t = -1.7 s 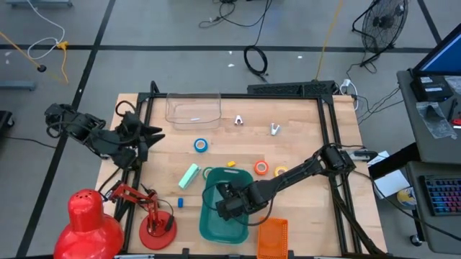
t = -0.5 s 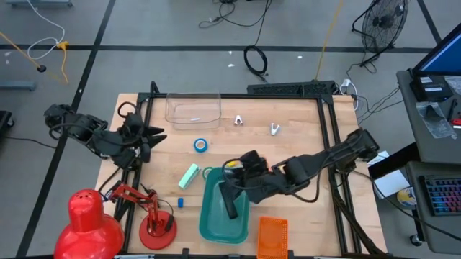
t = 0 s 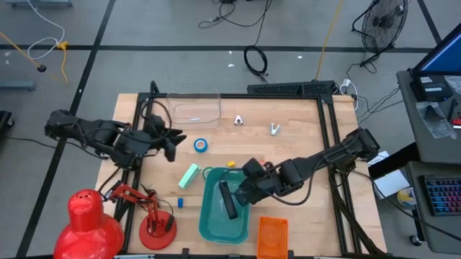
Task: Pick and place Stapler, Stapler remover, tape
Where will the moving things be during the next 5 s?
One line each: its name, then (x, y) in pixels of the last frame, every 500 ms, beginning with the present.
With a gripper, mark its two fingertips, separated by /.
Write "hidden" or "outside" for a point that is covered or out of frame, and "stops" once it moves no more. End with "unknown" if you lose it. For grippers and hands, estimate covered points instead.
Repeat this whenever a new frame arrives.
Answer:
robot's left gripper: (184, 132)/(188, 136) (191, 132)/(195, 136) (191, 132)/(195, 136) (191, 133)/(194, 137) (191, 133)/(194, 137) (190, 132)/(194, 137) (190, 136)/(194, 141) (189, 135)/(193, 140) (189, 137)/(193, 142) (188, 138)/(192, 143) (186, 141)/(190, 146)
robot's right gripper: (240, 187)/(246, 182) (240, 197)/(241, 197) (236, 199)/(236, 199) (237, 197)/(237, 197) (236, 200)/(236, 200) (232, 204)/(232, 204) (240, 206)/(240, 206) (233, 210)/(233, 210) (230, 208)/(230, 208) (226, 203)/(226, 203) (224, 190)/(224, 190)

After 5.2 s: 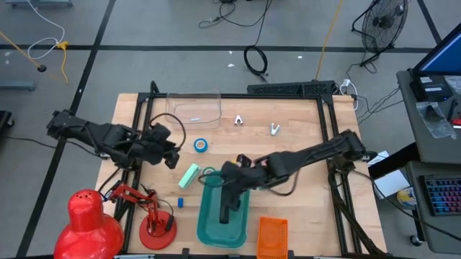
mint green stapler: (189, 176) (189, 176) (189, 176) (190, 173) (199, 161) (223, 167) (227, 184) (230, 200) (238, 203) (243, 200) (240, 204)
robot's left gripper: (177, 145)/(181, 149) (181, 164)/(189, 171) (187, 168)/(196, 180) (188, 170)/(191, 174) (201, 156)/(202, 161) (222, 168)/(221, 174) (227, 177)/(231, 181) (227, 194)/(232, 197) (236, 195)/(241, 196) (234, 191)/(240, 192) (234, 198)/(240, 198)
robot's right gripper: (223, 185)/(223, 185) (242, 188)/(244, 183) (252, 188)/(256, 182) (252, 189)/(255, 184) (252, 190)/(255, 185) (272, 200)/(275, 196) (283, 181)/(284, 180) (284, 171)/(284, 171) (295, 169)/(295, 169) (299, 167)/(299, 167) (299, 164)/(299, 164)

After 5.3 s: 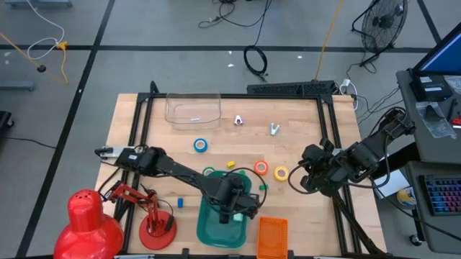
robot's left gripper: (235, 200)/(241, 201) (236, 201)/(242, 202) (230, 198)/(241, 200) (237, 198)/(244, 200) (236, 177)/(240, 179) (206, 139)/(210, 142) (199, 143)/(203, 146) (201, 153)/(205, 156) stops
robot's right gripper: (299, 163)/(299, 163) (299, 163)/(299, 163) (299, 163)/(299, 163) (299, 163)/(299, 163) (299, 165)/(299, 165) (291, 171)/(292, 169) (284, 170)/(287, 166) (282, 174)/(286, 170) (283, 173)/(286, 170) (281, 174)/(284, 171) (284, 171)/(288, 168)

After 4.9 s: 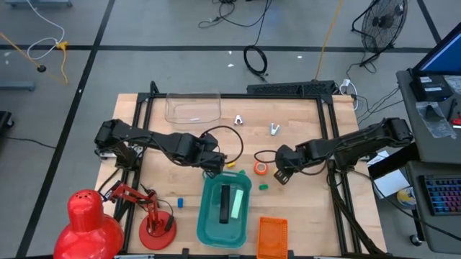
yellow tape roll: (281, 173) (281, 173) hidden hidden hidden hidden hidden hidden (259, 163) (259, 148) (257, 145)
robot's left gripper: (203, 152)/(207, 156) (204, 153)/(207, 156) (206, 153)/(209, 156) (207, 153)/(210, 156) (206, 153)/(210, 157) (207, 151)/(210, 155) (207, 151)/(210, 155) (207, 146)/(210, 149) (197, 122)/(201, 124) (242, 143)/(242, 143) (245, 143)/(245, 143)
robot's right gripper: (283, 171)/(286, 168) (288, 172)/(291, 169) (282, 171)/(286, 169) (279, 174)/(283, 171) (281, 173)/(284, 170) (280, 173)/(284, 169) (281, 174)/(289, 168) (277, 175)/(279, 174) (251, 159)/(251, 158) (252, 143)/(252, 143) (252, 142)/(252, 142)

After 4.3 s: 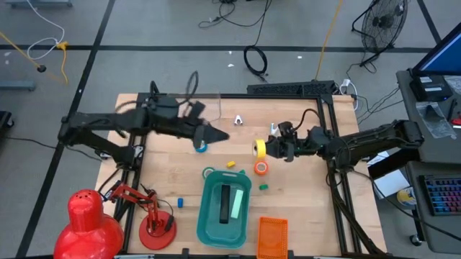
yellow tape roll: (259, 149) (258, 146) (256, 144) (255, 142) (256, 142) (255, 143) (255, 143) (254, 142) (255, 142) (257, 141) (259, 139)
robot's left gripper: (229, 135)/(230, 137) (245, 145)/(245, 145) (247, 142)/(248, 142) (253, 144)/(253, 143) (252, 143)/(253, 143) (252, 143)/(253, 143) (253, 141)/(254, 140) (253, 140)/(254, 139) (253, 141)/(254, 140) (253, 142)/(253, 142) (245, 139)/(245, 139)

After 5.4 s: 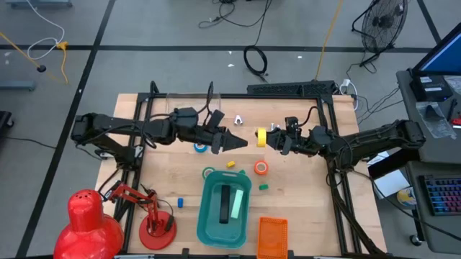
yellow tape roll: (261, 137) (263, 137) (257, 135) (242, 132) (226, 129) (212, 118) (205, 109) (201, 109) (205, 112) (208, 115) (208, 116)
robot's left gripper: (247, 143)/(247, 145) (251, 135)/(250, 137) (265, 141)/(264, 141) (267, 142)/(267, 142) (242, 148)/(242, 148) (215, 114)/(216, 114) (212, 110)/(213, 110) (201, 115)/(202, 115) (204, 117)/(205, 118) (205, 116)/(210, 118) (204, 116)/(205, 117)
robot's right gripper: (256, 134)/(255, 133) (256, 134)/(256, 133) (256, 134)/(256, 134) (256, 136)/(256, 135) (258, 143)/(255, 141) (259, 149)/(256, 147) (274, 154)/(267, 152) (276, 150)/(270, 148) (275, 147)/(269, 144) stops

